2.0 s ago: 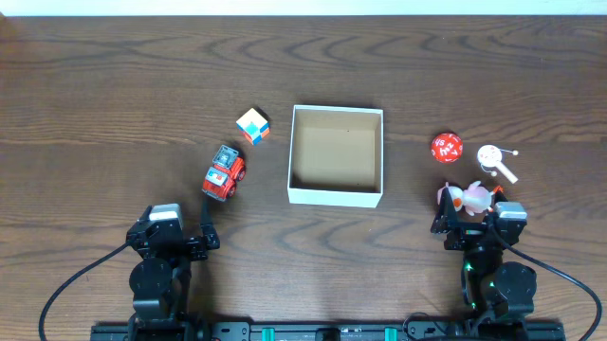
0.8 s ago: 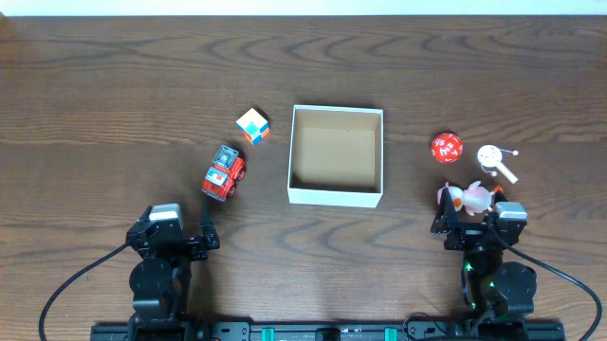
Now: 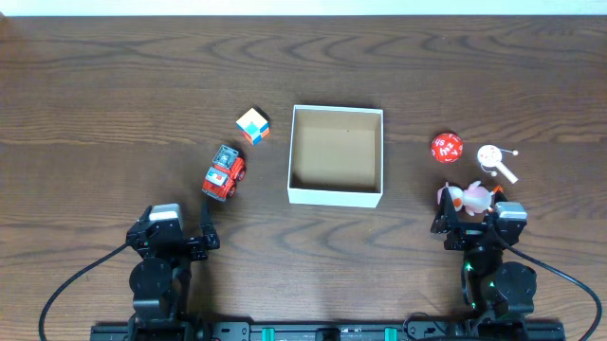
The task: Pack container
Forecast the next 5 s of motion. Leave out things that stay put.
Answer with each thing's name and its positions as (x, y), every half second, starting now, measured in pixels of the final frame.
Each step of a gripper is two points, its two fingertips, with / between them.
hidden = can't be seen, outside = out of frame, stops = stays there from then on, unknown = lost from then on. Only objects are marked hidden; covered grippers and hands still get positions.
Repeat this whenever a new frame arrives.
robot's right gripper: (446, 189)/(496, 193) (446, 189)/(496, 193) (446, 189)/(496, 193) (449, 188)/(499, 193) (445, 191)/(495, 196) (455, 170)/(511, 173) (442, 149)/(496, 145) (424, 144)/(472, 137) (430, 157)/(478, 149) (440, 184)/(488, 200) (468, 185)/(498, 224)

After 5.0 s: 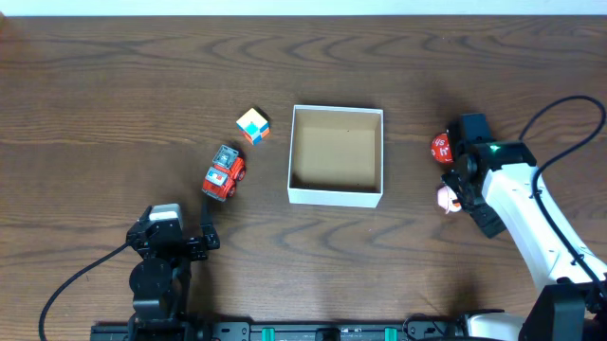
white toy duck with pink hat: (469, 198) (469, 198) (469, 198) (468, 197) (468, 196) (461, 189) (436, 164) (409, 142) (380, 120) (367, 122) (362, 141)
robot's right gripper: (468, 185)/(498, 224) (475, 189)/(496, 231) (478, 186)/(492, 222) (477, 189)/(489, 218) (483, 201)/(483, 202) (481, 200)/(481, 200) (448, 154)/(448, 154) (422, 90)/(422, 90) (389, 93)/(389, 93) (370, 115)/(370, 115) (357, 138)/(357, 138)

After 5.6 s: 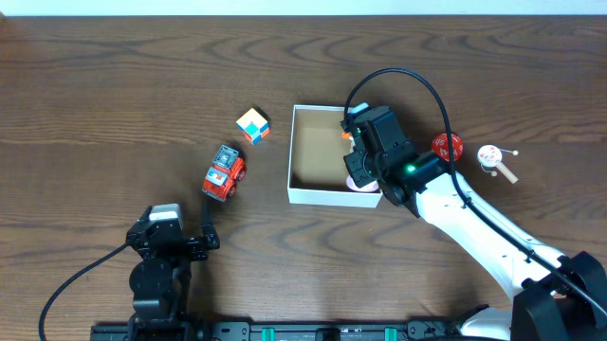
white toy duck with pink hat: (358, 163) (359, 162) (359, 161) (358, 162) (357, 163) (357, 156) (360, 154) (366, 169) (367, 174) stops
white open cardboard box: (336, 155) (336, 155) (336, 155) (339, 156) (343, 158) (343, 158) (343, 158) (346, 159) (351, 162) stops
robot's right gripper: (359, 151)/(359, 151) (355, 157)/(363, 153) (346, 158)/(369, 146) (338, 157)/(364, 143) (348, 148)/(349, 148) (354, 142)/(354, 142) (361, 141)/(361, 141) (368, 156)/(368, 156) (358, 158)/(375, 150) (360, 137)/(384, 127) (447, 132)/(488, 126)

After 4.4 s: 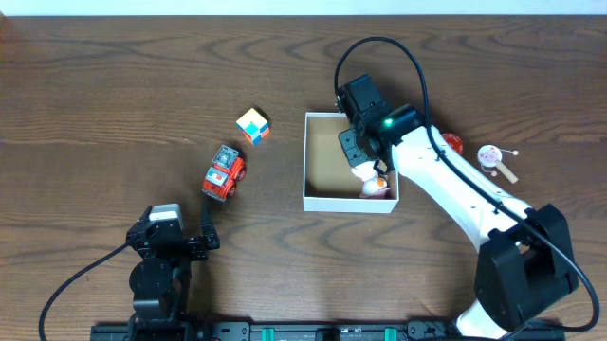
white rattle drum with wooden handle: (496, 162) hidden (496, 162) (496, 162) (496, 162) (496, 161) (496, 160) (454, 141) (411, 123) (375, 112) (365, 130)
robot's right gripper: (354, 144)/(376, 135) (428, 128)/(465, 120) (471, 148)/(514, 143) (503, 146)/(548, 142) (510, 160)/(551, 152) (501, 176)/(531, 166) (503, 173)/(508, 171) (512, 155)/(514, 155) (447, 109)/(449, 107) (384, 126)/(385, 125) (376, 139)/(377, 137)

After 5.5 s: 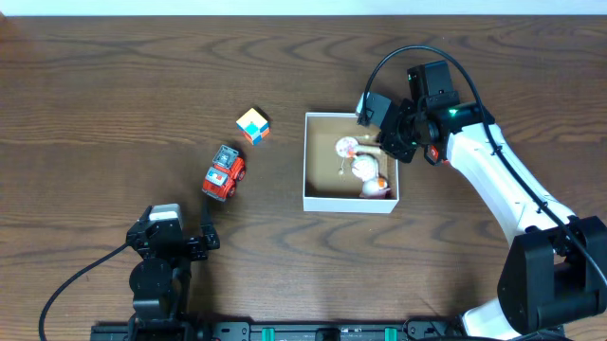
red ball with white letters: (447, 148) (447, 148) (447, 148) (447, 148) (446, 148) (446, 146) (441, 125) (403, 87) (381, 123) (378, 135) (378, 136)
robot's right gripper: (376, 141)/(383, 127) (395, 106)/(417, 88) (467, 105)/(501, 99) (448, 130)/(484, 129) (431, 139)/(465, 140) (444, 143)/(447, 143) (443, 103)/(448, 102) (390, 84)/(395, 81) (377, 122)/(382, 119) (371, 130)/(379, 125) (365, 135)/(385, 123)

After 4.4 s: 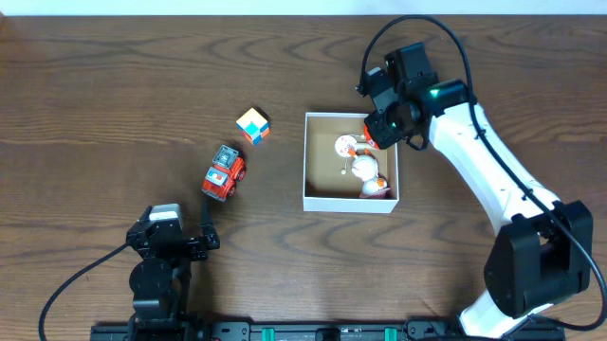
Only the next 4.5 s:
robot's right gripper: (373, 128)/(378, 125) (366, 134)/(384, 124) (364, 137)/(387, 123) (363, 138)/(388, 122) (373, 135)/(404, 117) (455, 95)/(503, 90) (507, 103)/(564, 108) stops

